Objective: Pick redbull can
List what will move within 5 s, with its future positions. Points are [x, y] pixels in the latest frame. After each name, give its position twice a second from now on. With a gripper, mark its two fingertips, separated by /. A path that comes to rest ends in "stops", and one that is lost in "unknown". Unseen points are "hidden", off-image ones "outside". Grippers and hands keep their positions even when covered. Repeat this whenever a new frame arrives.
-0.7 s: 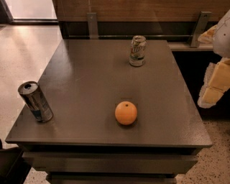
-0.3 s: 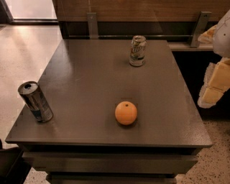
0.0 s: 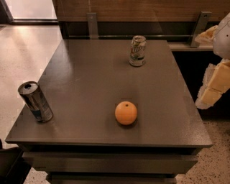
robot gripper: [199, 106]/[196, 40] [182, 114]/[176, 47] [155, 116]/[151, 50] [123, 114]/[125, 51] [92, 112]/[98, 52] [78, 114]/[91, 58] [65, 117]/[84, 63] [50, 120]/[75, 69] [39, 122]/[66, 70] [32, 121]/[58, 71] [28, 114]/[47, 77]

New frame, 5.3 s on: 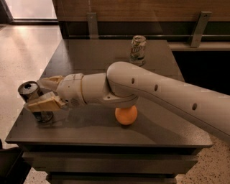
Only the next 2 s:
silver and blue Red Bull can: [36, 102] [36, 99] [34, 99] [32, 96] [30, 86]
robot gripper: [26, 106]/[38, 82] [25, 102]/[37, 84] [24, 102]/[35, 84] [22, 99]/[34, 80] [20, 89]/[32, 70]

